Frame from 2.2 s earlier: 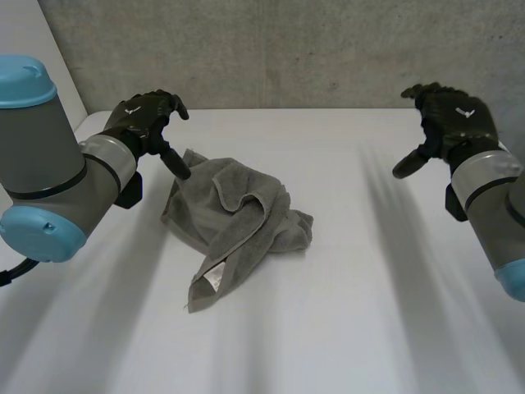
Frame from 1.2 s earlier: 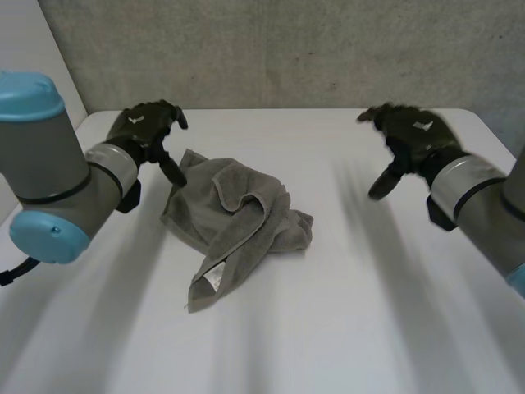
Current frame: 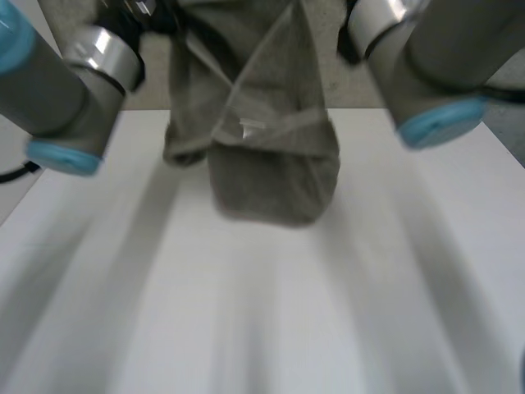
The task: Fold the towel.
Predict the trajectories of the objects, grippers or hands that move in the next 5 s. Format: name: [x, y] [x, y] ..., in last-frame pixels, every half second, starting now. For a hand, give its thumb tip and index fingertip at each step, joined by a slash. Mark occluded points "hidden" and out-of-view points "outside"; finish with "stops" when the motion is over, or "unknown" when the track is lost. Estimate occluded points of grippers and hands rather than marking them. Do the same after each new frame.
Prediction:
grey towel: [253, 107] [240, 179] [232, 222] [232, 222] [241, 223] [262, 228] [275, 231] [275, 231] [274, 230] [271, 227] [268, 225]
left robot hand: [179, 30]/[177, 8] [170, 171]/[175, 140] [162, 252]/[170, 215] [155, 249]/[163, 212] [158, 253]/[164, 218] [168, 260]/[175, 225] [175, 262]/[181, 228] [175, 256]/[180, 222] [175, 253]/[179, 220] [175, 255]/[181, 223] [176, 258]/[182, 226]
right robot hand: outside outside [305, 284]/[273, 230] [292, 277]/[263, 236] [309, 261]/[283, 218] [353, 247]/[327, 186] [381, 250]/[355, 185] [383, 279]/[360, 230] [384, 293]/[363, 255] [383, 284]/[363, 250] [382, 275]/[363, 245]

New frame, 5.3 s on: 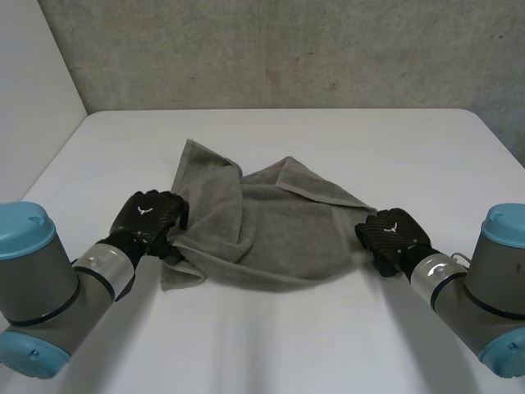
grey towel: [266, 223] [275, 219] [283, 215] [292, 210] [271, 169] [255, 123] [255, 90] [253, 161] [255, 177] [255, 181] [253, 184]
left robot hand: [176, 259]/[183, 227] [183, 257]/[188, 230] [189, 255]/[194, 233] [195, 253]/[199, 236] [136, 128]/[140, 107] [89, 29]/[92, 4] outside [153, 203]/[153, 182] [145, 209]/[147, 187] [124, 193]/[126, 172] [99, 171]/[102, 152]
right robot hand: [381, 269]/[363, 242] [411, 250]/[395, 223] [441, 231]/[427, 204] [471, 212]/[459, 185] [479, 107]/[468, 84] [486, 23]/[476, 4] outside [368, 204]/[348, 182] [384, 215]/[366, 191] [396, 213]/[378, 189] [405, 207]/[388, 182]

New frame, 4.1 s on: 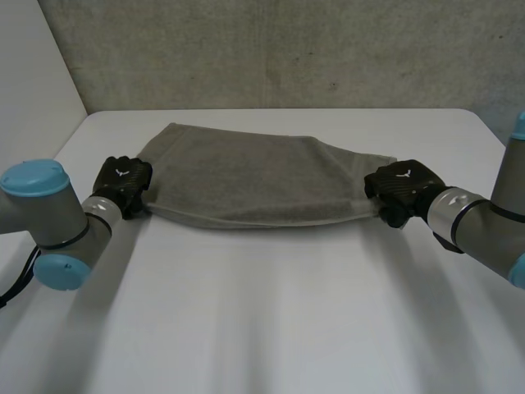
grey towel: [256, 178] [254, 181] [253, 184] [250, 217] [252, 227] [256, 222] [258, 221] [270, 223] [291, 226] [312, 230] [291, 229]
left robot hand: [144, 211]/[146, 188] [119, 189]/[121, 168] [94, 166]/[97, 148] [80, 181]/[84, 165] [100, 183]/[105, 168] [121, 177]/[126, 161] [116, 179]/[119, 143] [113, 189]/[115, 139] [119, 201]/[122, 151] [124, 213]/[128, 163] [143, 223]/[150, 172]
right robot hand: [388, 218]/[370, 194] [398, 212]/[380, 187] [407, 206]/[390, 181] [417, 230]/[394, 208] [403, 221]/[387, 201] [396, 212]/[387, 193] [417, 184]/[408, 137] [423, 168]/[410, 108] [416, 173]/[399, 123] [408, 177]/[388, 138] [327, 209]/[295, 172]

